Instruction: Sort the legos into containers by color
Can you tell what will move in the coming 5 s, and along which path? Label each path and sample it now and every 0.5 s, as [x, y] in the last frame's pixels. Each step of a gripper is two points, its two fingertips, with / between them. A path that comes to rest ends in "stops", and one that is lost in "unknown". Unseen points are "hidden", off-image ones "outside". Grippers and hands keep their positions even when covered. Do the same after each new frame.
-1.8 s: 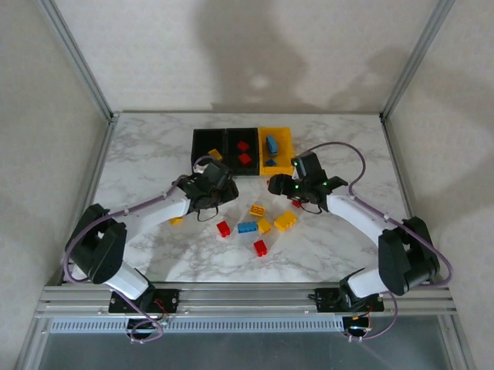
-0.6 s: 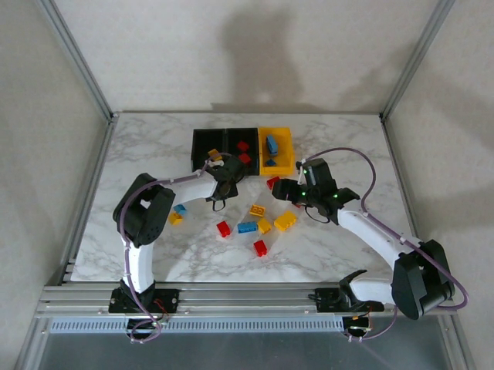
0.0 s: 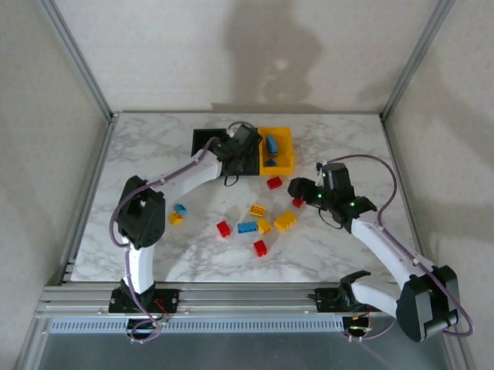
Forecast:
red lego brick: [297, 202] [297, 202] [297, 202] [297, 202] [297, 202] [297, 202] [297, 202] [297, 202] [296, 196] [268, 170] [242, 153]
robot's left gripper: [234, 161]/[251, 161] [262, 141]/[277, 148] [267, 147]/[280, 154] [268, 150]/[283, 158] [268, 149]/[284, 158] [247, 152]/[267, 155] [223, 197]/[242, 194] [223, 203]/[241, 198] [222, 205]/[240, 199] [195, 192]/[211, 182] [190, 194]/[204, 182]
robot's right gripper: [291, 187]/[306, 193] [299, 192]/[313, 199] [301, 194]/[315, 202] [304, 193]/[319, 201] [303, 194]/[318, 201] [295, 185]/[310, 190] [294, 190]/[311, 197] [293, 193]/[308, 200] [297, 197]/[304, 200] [266, 156]/[273, 158] [237, 145]/[244, 146]

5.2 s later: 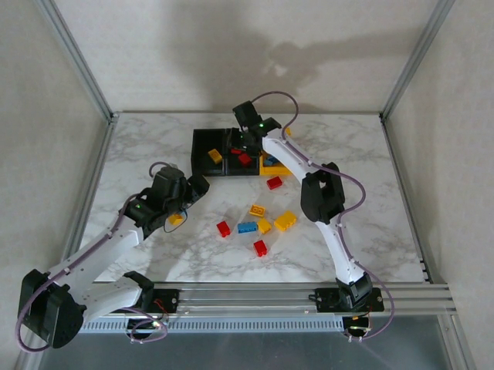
robot's left gripper: [189, 195]/[204, 183] [188, 198]/[202, 186] [188, 199]/[202, 187] [190, 203]/[205, 192] [184, 213]/[200, 203] [167, 227]/[184, 215] [165, 227]/[181, 218] [168, 224]/[179, 219] [177, 219]/[186, 213] [195, 186]/[204, 181] [206, 162]/[214, 157]
robot's right gripper: [233, 144]/[240, 145] [231, 151]/[240, 153] [232, 151]/[243, 154] [246, 152]/[259, 153] [260, 183]/[273, 183] [258, 181]/[271, 181] [258, 181]/[271, 181] [258, 182]/[271, 183] [257, 182]/[269, 182] [248, 187]/[259, 186] [248, 187]/[259, 185]

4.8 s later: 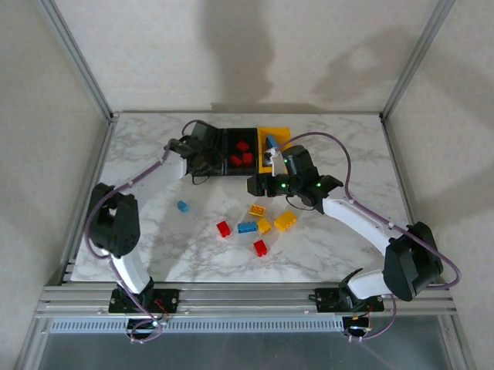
robot's left gripper: [207, 164]/[215, 160] [203, 158]/[212, 153] [201, 161]/[214, 155] [204, 163]/[218, 157] [232, 178]/[249, 178] [243, 201]/[262, 207] [250, 208]/[266, 214] [251, 204]/[262, 208] [222, 173]/[235, 173] [204, 145]/[216, 142] [205, 145]/[217, 141]
robot's right gripper: [247, 186]/[257, 184] [250, 187]/[260, 186] [252, 187]/[263, 185] [255, 186]/[267, 185] [272, 195]/[285, 197] [288, 213]/[304, 219] [291, 214]/[306, 220] [285, 210]/[300, 216] [262, 193]/[276, 196] [249, 185]/[262, 187] [249, 184]/[262, 186]

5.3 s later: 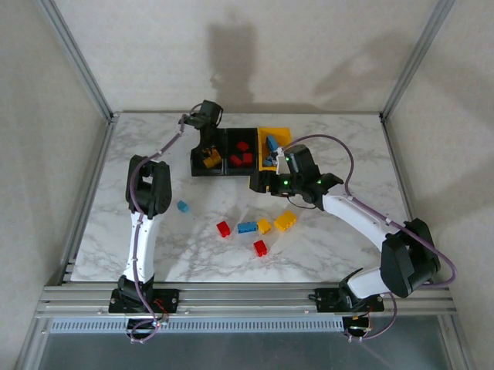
robot's left gripper: [204, 147]/[218, 142] [206, 151]/[220, 145] [213, 178]/[229, 175] [241, 200]/[257, 202] [258, 209]/[273, 219] [260, 214]/[273, 225] [261, 219]/[269, 226] [252, 197]/[261, 202] [210, 159]/[221, 159] [207, 143]/[217, 142] [199, 146]/[214, 144]
robot's right gripper: [250, 184]/[263, 186] [253, 184]/[266, 186] [263, 188]/[278, 190] [279, 197]/[294, 202] [303, 198]/[317, 207] [304, 211]/[318, 220] [304, 210]/[317, 219] [299, 204]/[312, 213] [272, 189]/[284, 194] [268, 186]/[280, 191] [268, 187]/[280, 192]

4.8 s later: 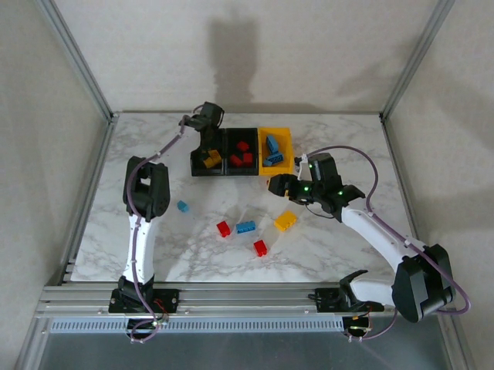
red lego brick: [274, 183] [274, 183] hidden hidden hidden hidden hidden [237, 157] stops
robot's left gripper: [200, 146]/[213, 144] [198, 148]/[214, 146] [192, 171]/[209, 167] [198, 190]/[215, 185] [198, 190]/[215, 185] [198, 191]/[214, 186] [197, 188]/[213, 180] [193, 192]/[209, 184] [193, 193]/[209, 185] [192, 209]/[208, 201] [187, 230]/[203, 221]
robot's right gripper: [268, 186]/[280, 191] [270, 182]/[283, 187] [271, 183]/[286, 188] [272, 186]/[291, 186] [264, 185]/[282, 183] [260, 187]/[271, 185] [236, 149]/[247, 147] [233, 148]/[247, 146] [238, 150]/[255, 149] [243, 191]/[262, 188] [236, 222]/[255, 217]

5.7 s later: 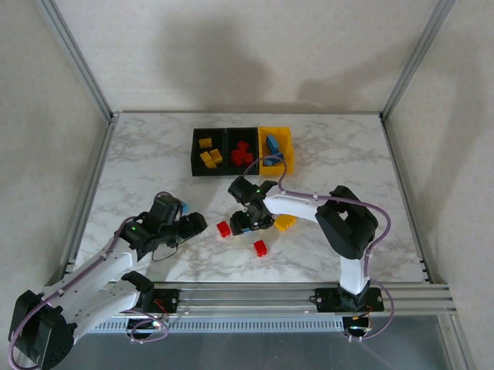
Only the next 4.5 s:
long blue lego brick: [245, 227] hidden hidden [269, 152] stops
robot's left gripper: [187, 233]/[203, 224] [193, 229]/[209, 220] [210, 202]/[226, 193] [212, 202]/[228, 193] [212, 202]/[227, 193] [209, 213]/[226, 205] [213, 232]/[230, 227] [223, 223]/[231, 222] [234, 186]/[241, 184] [240, 140]/[247, 138]
robot's right gripper: [238, 231]/[256, 227] [244, 210]/[260, 207] [264, 150]/[280, 154] [262, 146]/[277, 156] [262, 143]/[277, 153] [268, 163]/[285, 169] [267, 208]/[283, 210] [268, 215]/[283, 216] [267, 203]/[281, 205] [267, 194]/[281, 196]

